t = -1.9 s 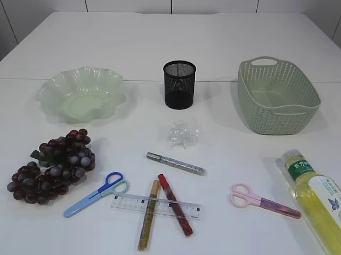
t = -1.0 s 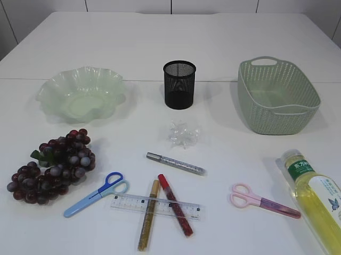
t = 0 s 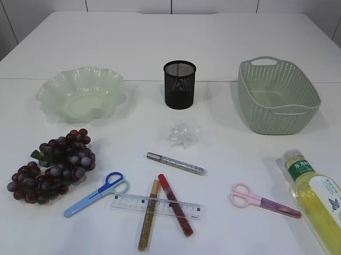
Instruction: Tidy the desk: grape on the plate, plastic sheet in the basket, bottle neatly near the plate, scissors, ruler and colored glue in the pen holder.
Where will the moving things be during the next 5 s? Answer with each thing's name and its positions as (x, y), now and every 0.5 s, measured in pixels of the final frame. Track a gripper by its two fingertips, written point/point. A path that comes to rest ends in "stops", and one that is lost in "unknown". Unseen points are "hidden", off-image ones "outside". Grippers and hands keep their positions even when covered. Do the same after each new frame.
bunch of dark purple grapes: (52, 167) (52, 167) (52, 167) (52, 167) (52, 167) (52, 167) (51, 169) (51, 166) (52, 156) (46, 111) (33, 28)
robot's left gripper: outside outside (7, 130)/(35, 130) (48, 157)/(72, 164) (51, 164)/(77, 172) (57, 167)/(81, 177) (61, 171)/(82, 179) (65, 176)/(75, 180) (61, 160)/(68, 163) (49, 107)/(57, 110) outside

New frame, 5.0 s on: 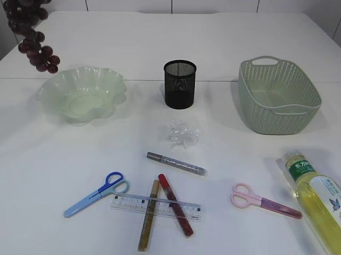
bunch of dark purple grapes: (32, 21) (50, 37) (69, 68) (90, 95) stops
robot's left gripper: outside (66, 11)/(74, 14) (66, 56)/(78, 59) (62, 71)/(82, 75) (41, 83)/(63, 86) (24, 105)/(44, 109) outside outside outside stops
robot's right gripper: outside outside outside outside outside outside (324, 132)/outside (245, 77)/(271, 79) (183, 92)/(207, 89) (180, 118)/(202, 113) (176, 132)/(196, 127)

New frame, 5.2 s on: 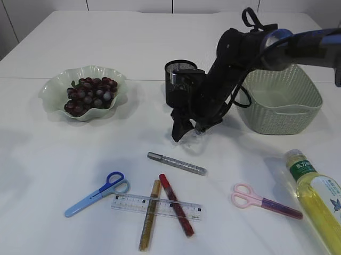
crumpled clear plastic sheet: (186, 135) (183, 131) (183, 114) (200, 83) (259, 63) (268, 84) (277, 105) (278, 108) stops
robot's right gripper: (176, 137)/(196, 132) (182, 138)/(191, 136) (182, 123)/(190, 121) (198, 85)/(207, 84) (269, 68)/(278, 67) (283, 71)/(303, 68) (283, 78)/(311, 75) (299, 58)/(330, 56) (338, 94)/outside outside outside

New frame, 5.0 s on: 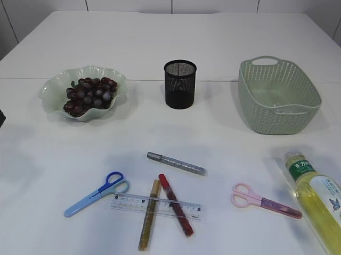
bottle of yellow tea: (319, 203) (319, 203) (319, 203) (319, 203) (319, 203) (321, 202) (321, 191) (304, 167) (259, 121) (214, 74) (204, 65)
robot's left gripper: outside outside outside outside outside outside outside outside outside outside/(10, 100) (19, 88)/(35, 88)
robot's right gripper: outside (325, 187)/outside (314, 190)/outside (305, 198)/(336, 193) (301, 203)/(330, 198) (303, 202)/(327, 198) (308, 200)/(331, 196) (286, 166)/(308, 165) (222, 66)/(232, 74) (180, 27)/(190, 30) (180, 24)/(190, 28)

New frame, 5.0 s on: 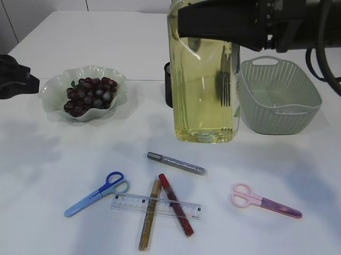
robot's left gripper: (19, 88)/(35, 88) (52, 80)/(66, 79) (113, 74)/(121, 79) (114, 72)/(128, 82) (142, 91)/(153, 104) (162, 67)/(175, 81) (191, 66)/(202, 76) (215, 77)/(228, 91) (220, 79)/(233, 94) (223, 65)/(236, 74) (224, 67)/(234, 75)
robot's right gripper: (180, 24)/(190, 28) (181, 23)/(192, 27) (182, 24)/(192, 23) (179, 18)/(187, 14) (179, 18)/(187, 14) (179, 18)/(187, 14) (179, 18)/(187, 14) (179, 12)/(186, 9) (179, 17)/(186, 13) stops

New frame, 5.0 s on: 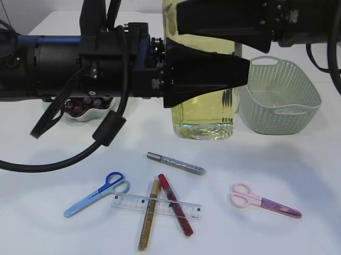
bottle of yellow tea: (202, 61) (202, 62) (178, 63) (125, 46) (93, 44) (90, 44) (98, 47) (107, 57) (111, 73) (111, 86) (110, 98)
robot's left gripper: (224, 67)/(235, 74) (224, 69)/(234, 77) (197, 75)/(205, 85) (143, 47)/(150, 55) (113, 53)/(119, 63) (108, 53)/(116, 63) (116, 53)/(124, 65) (123, 66)/(132, 76) (124, 84)/(133, 95) (122, 104)/(132, 112) (121, 114)/(131, 121)
robot's right gripper: (180, 17)/(187, 12) (179, 19)/(187, 13) outside (186, 50)/(200, 51) (271, 140)/(300, 133) (316, 156)/outside (316, 156)/outside (319, 160)/outside (316, 161)/outside (310, 161)/(340, 150) (302, 156)/(333, 148)

